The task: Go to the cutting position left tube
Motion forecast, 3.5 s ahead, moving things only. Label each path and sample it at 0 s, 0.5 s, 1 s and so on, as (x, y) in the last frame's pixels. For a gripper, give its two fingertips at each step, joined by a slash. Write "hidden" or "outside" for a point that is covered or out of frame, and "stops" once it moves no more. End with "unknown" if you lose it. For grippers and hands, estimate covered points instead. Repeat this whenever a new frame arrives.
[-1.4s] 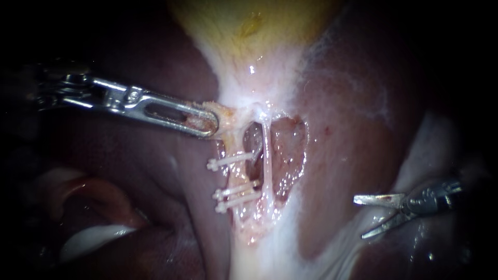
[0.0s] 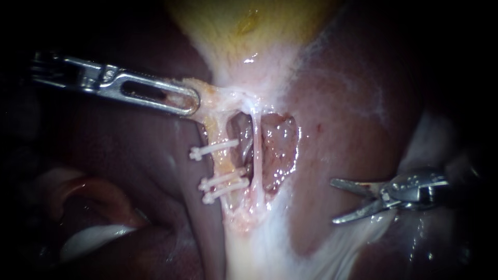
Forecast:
left gripper: (199, 102)/(197, 100) (200, 104)/(198, 101) (201, 106)/(199, 103) (203, 107)/(200, 104) (203, 107)/(201, 104) stops
right gripper: (331, 182)/(332, 222) (285, 166)/(283, 204) (254, 156)/(248, 190) (248, 157)/(238, 186) (242, 160)/(231, 188) (236, 162)/(225, 189) (227, 164)/(213, 188) (217, 166)/(200, 187)

